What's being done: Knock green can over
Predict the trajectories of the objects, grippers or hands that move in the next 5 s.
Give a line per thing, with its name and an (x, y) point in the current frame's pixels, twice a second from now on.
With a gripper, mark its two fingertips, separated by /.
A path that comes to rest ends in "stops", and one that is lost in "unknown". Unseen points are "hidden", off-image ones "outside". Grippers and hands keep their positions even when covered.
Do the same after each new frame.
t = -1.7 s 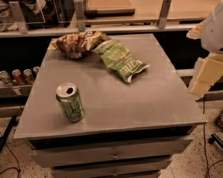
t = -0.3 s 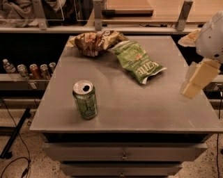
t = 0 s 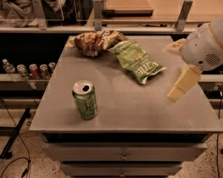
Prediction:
robot gripper: (163, 49)/(167, 102) (145, 56)/(148, 105) (137, 61)/(138, 108) (133, 66)/(132, 112) (126, 76)/(123, 119) (119, 75)/(114, 120) (109, 73)/(101, 122) (97, 73)/(88, 124) (86, 75)/(78, 126) (80, 78)/(73, 123) (76, 84)/(70, 117)

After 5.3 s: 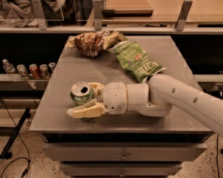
green soda can: (83, 101) (83, 101) (88, 96) (95, 89) (102, 81) (101, 77) (101, 73) (101, 72) (102, 76) (104, 82) (105, 88)
robot gripper: (75, 89)/(68, 112) (75, 90)/(69, 110) (80, 86)/(74, 105) (87, 78)/(82, 97) (94, 71)/(90, 90) (93, 69)/(91, 88) (92, 67)/(92, 87) (92, 68)/(96, 88) (93, 72)/(100, 92) (94, 78)/(104, 96) (95, 84)/(108, 101)

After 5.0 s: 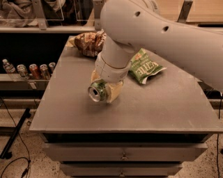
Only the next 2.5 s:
green soda can: (105, 88) (106, 90) (106, 91) (106, 92) (105, 94) (104, 96)
robot gripper: (95, 84)/(108, 101) (97, 87)/(111, 102) (97, 88)/(112, 104) (95, 88)/(114, 105) (90, 85)/(119, 106) (85, 81)/(124, 107)

